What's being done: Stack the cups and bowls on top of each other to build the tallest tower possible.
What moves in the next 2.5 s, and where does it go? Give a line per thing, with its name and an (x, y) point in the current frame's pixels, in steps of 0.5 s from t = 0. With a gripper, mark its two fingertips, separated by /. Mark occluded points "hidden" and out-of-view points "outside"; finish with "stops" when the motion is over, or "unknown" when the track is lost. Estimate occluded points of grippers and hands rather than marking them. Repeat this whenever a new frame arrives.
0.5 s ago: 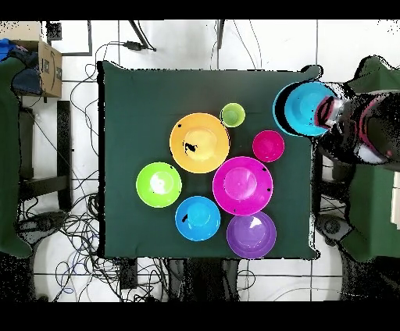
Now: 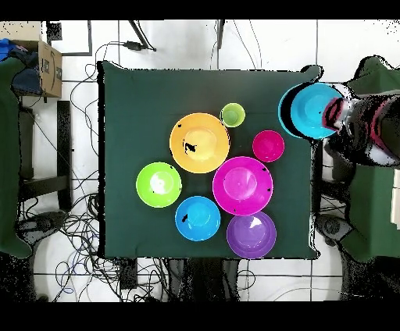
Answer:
large light blue bowl: (318, 111) (331, 107) (343, 102) (359, 100) (376, 104) (383, 107)
gripper: (338, 115)/(338, 115) (351, 112)/(351, 112) (362, 108)/(362, 108) (387, 108)/(387, 108) outside outside

